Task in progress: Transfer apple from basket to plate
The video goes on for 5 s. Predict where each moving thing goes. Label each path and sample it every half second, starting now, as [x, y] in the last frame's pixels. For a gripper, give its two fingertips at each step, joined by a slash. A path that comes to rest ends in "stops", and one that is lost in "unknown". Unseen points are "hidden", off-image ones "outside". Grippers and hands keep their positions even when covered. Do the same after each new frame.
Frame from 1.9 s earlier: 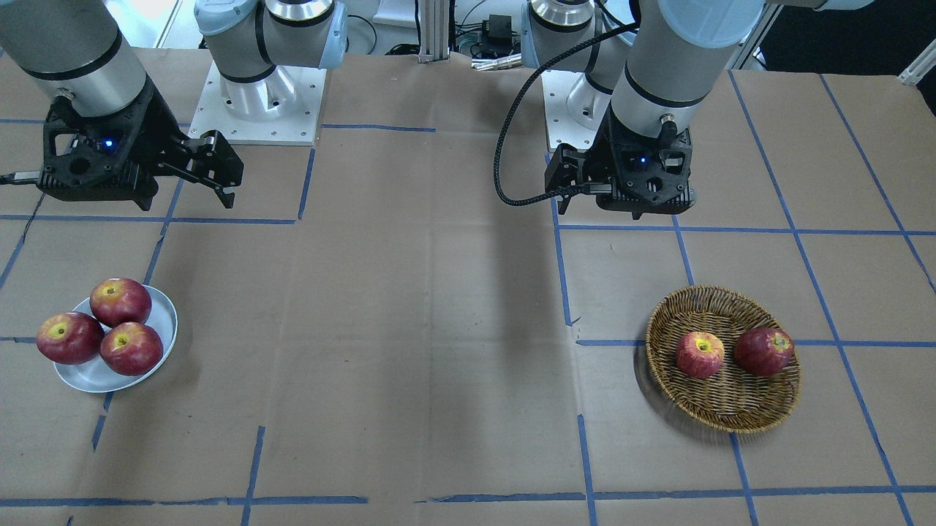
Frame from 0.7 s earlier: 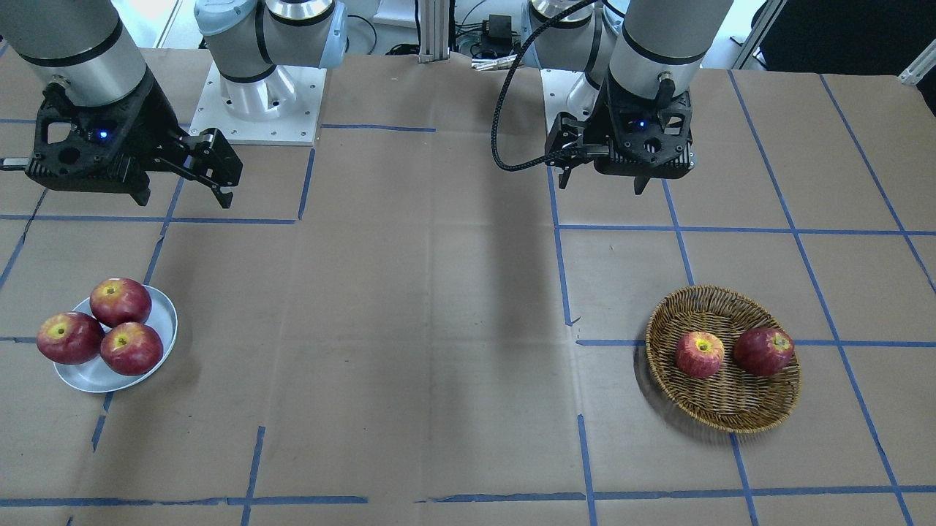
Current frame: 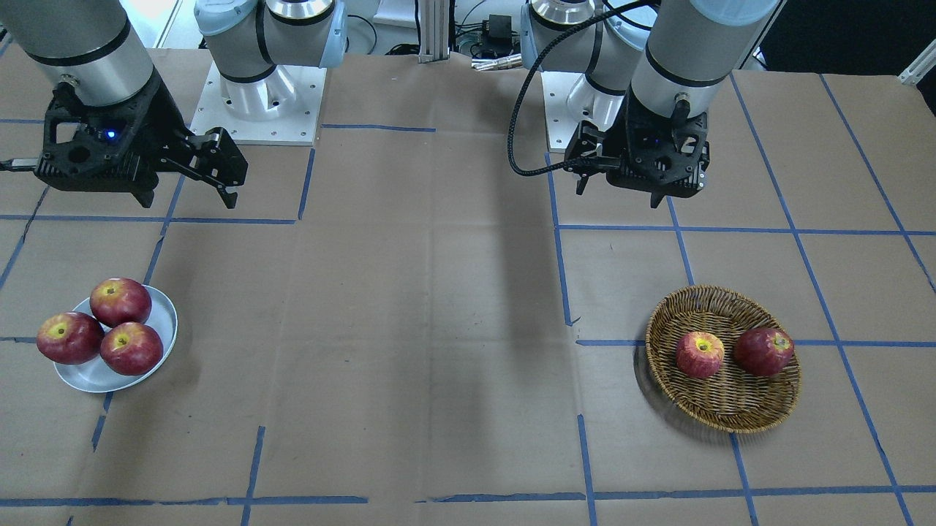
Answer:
red-yellow apple: [701, 354] [701, 354] [701, 354] [701, 354] [701, 354] [701, 354] [663, 341] [615, 324] [567, 308] [495, 302] [438, 305]
robot's left gripper: [651, 203]/[584, 190] [707, 243]/[643, 228] [722, 306]/[662, 288] [732, 334]/[676, 316] [736, 347]/[682, 328] [724, 355]/[673, 336] [712, 359]/[676, 346] [697, 346]/[663, 336] [603, 306]/[568, 302] [494, 292]/[459, 293] [452, 300]/[419, 301]

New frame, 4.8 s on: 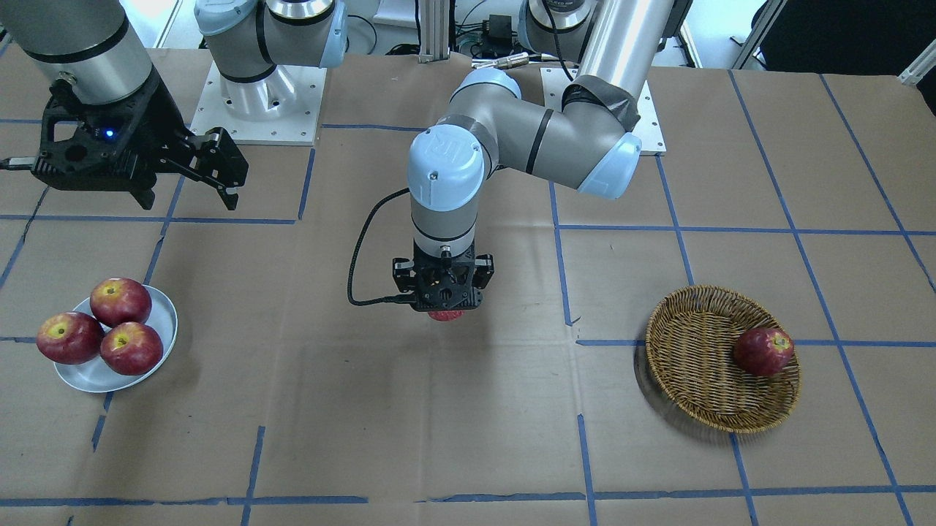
red-yellow apple: [445, 301] [429, 312] [427, 317] stops
robot's left gripper: [461, 295]/[427, 297] [443, 307]/[410, 308] [443, 310]/[407, 310] [445, 309]/[405, 309] [454, 301]/[400, 301] [522, 250]/[461, 247] [625, 181]/[559, 176] [667, 166]/[599, 161] [669, 168]/[600, 162] [667, 174]/[599, 167] [664, 175]/[597, 168]
robot's right gripper: [231, 204]/[155, 203] [231, 204]/[155, 203] [232, 204]/[155, 203] [232, 204]/[156, 203] [232, 204]/[155, 203] [232, 204]/[156, 203] [253, 221]/[177, 220] [349, 273]/[281, 270] [425, 305]/[364, 301] [448, 319]/[393, 316] [450, 321]/[398, 319]

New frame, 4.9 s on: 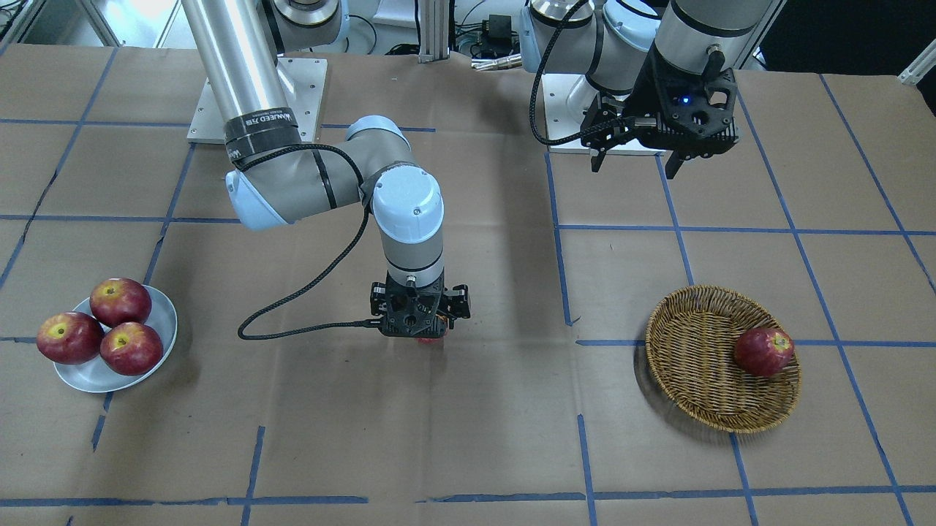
red-yellow apple: [427, 320] [427, 320] [425, 326] [359, 319] [236, 299] [125, 280] [72, 281] [68, 299] [70, 308] [78, 311] [85, 313]
robot's right gripper: [449, 321]/[397, 319] [455, 321]/[407, 319] [447, 330]/[413, 328] [414, 330]/[380, 328] [277, 306]/[239, 304] [149, 280]/[109, 280] [91, 288]/[51, 291] [91, 310]/[52, 312] [101, 314]/[63, 315] [106, 315]/[67, 317] [109, 314]/[47, 317]

